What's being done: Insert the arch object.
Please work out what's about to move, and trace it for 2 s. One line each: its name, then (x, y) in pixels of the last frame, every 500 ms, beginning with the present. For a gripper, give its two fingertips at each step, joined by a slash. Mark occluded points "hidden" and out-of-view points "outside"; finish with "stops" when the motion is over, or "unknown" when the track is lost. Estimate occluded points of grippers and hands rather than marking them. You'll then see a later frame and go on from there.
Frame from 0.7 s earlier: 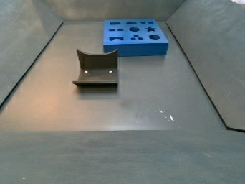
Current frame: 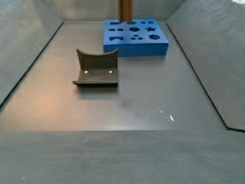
brown arch peg: (125, 8) (124, 15) (118, 18) (113, 20) (114, 25)
robot gripper: outside outside (109, 4)/(127, 3) (104, 9)/(122, 8) (104, 17)/(122, 16)

